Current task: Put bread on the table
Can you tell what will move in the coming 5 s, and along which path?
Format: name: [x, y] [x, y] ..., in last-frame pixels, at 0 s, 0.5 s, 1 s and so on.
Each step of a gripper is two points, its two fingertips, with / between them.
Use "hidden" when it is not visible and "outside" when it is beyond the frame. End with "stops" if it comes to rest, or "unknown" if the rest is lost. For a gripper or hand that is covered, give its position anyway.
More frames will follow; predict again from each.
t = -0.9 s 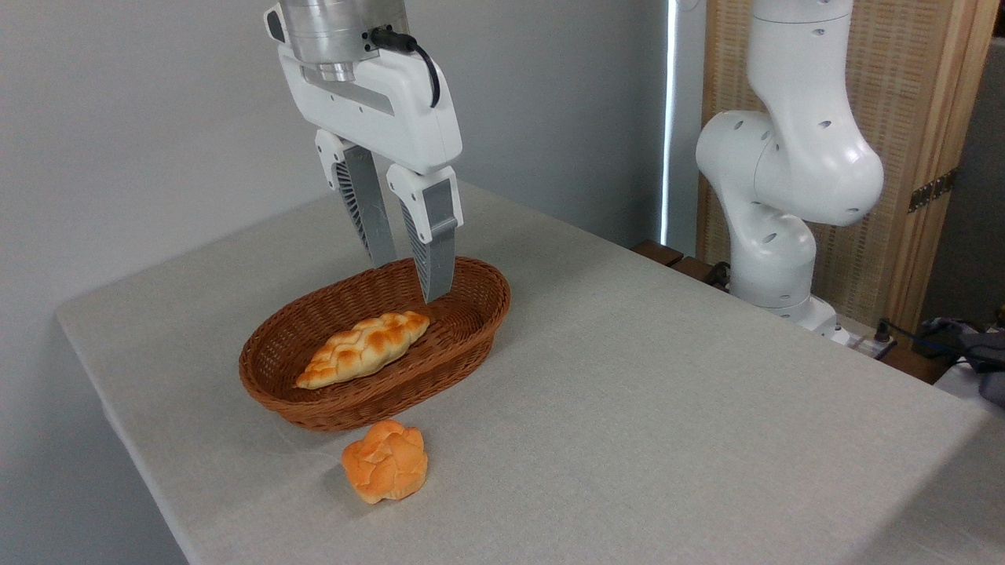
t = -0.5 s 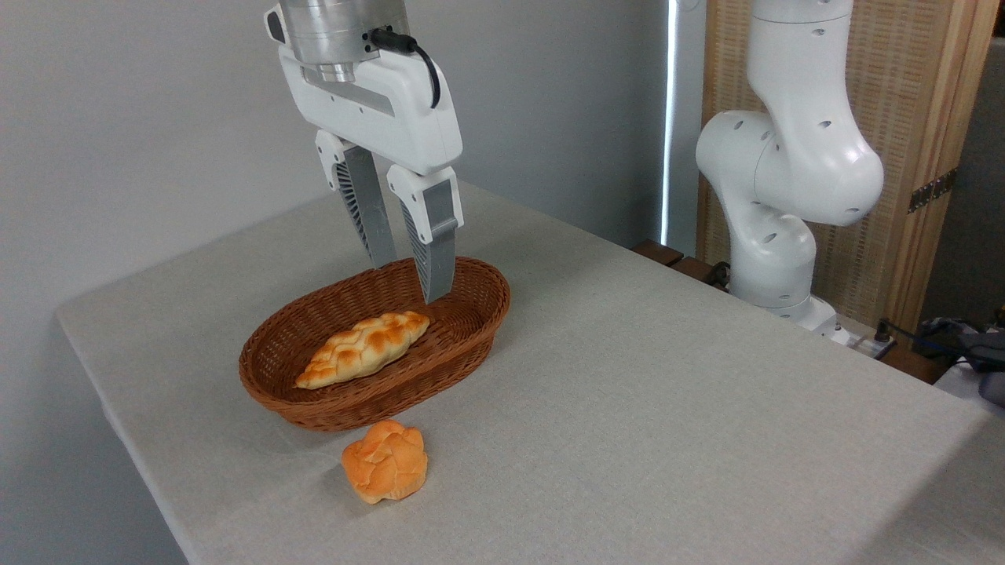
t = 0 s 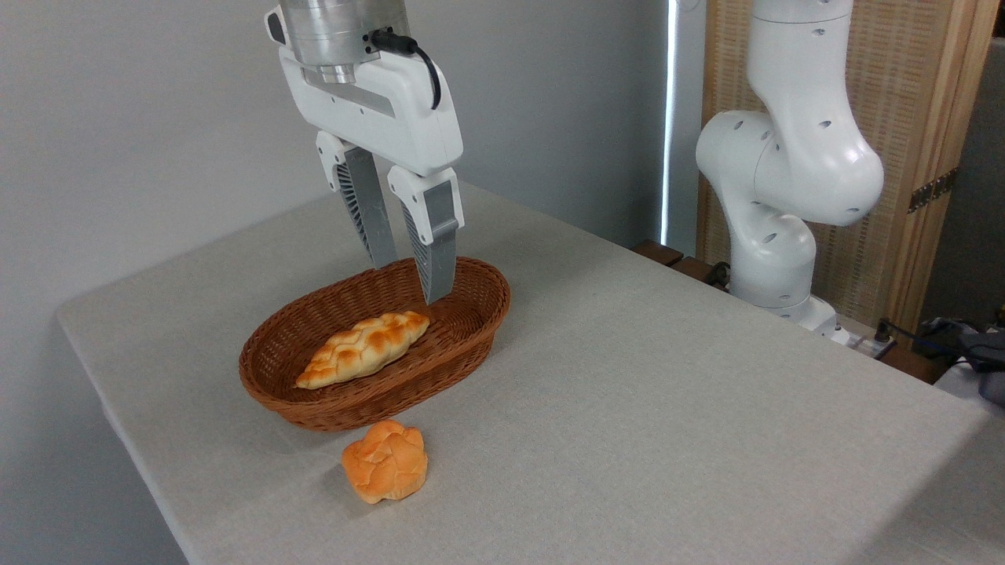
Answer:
robot gripper: [385, 265]/[437, 300] [385, 265]/[438, 300] [362, 275]/[410, 308] [344, 288]/[386, 319] [353, 296]/[385, 329] [358, 314]/[388, 348] [359, 320]/[387, 356] [359, 327]/[387, 363] [360, 333]/[385, 365] [362, 337]/[382, 360] [355, 331]/[374, 353]

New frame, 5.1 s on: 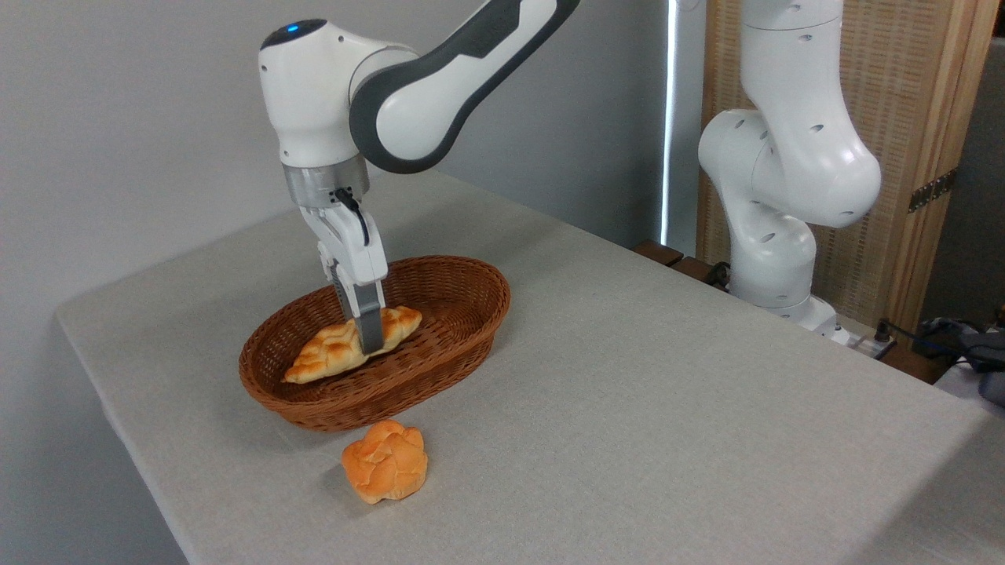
long braided bread: [352, 344] [352, 319] [424, 293] [503, 342] [513, 374] [526, 386] [532, 396] [537, 406] [543, 413] stops
robot gripper: [353, 330]/[372, 352] [356, 303]/[375, 325] [427, 275]/[454, 298] [502, 320]/[532, 345] [512, 353]/[541, 380] [523, 364]/[554, 395] [525, 366]/[562, 400] [527, 367]/[570, 405] [525, 366]/[568, 405] [448, 312]/[506, 345] [361, 262]/[419, 292]

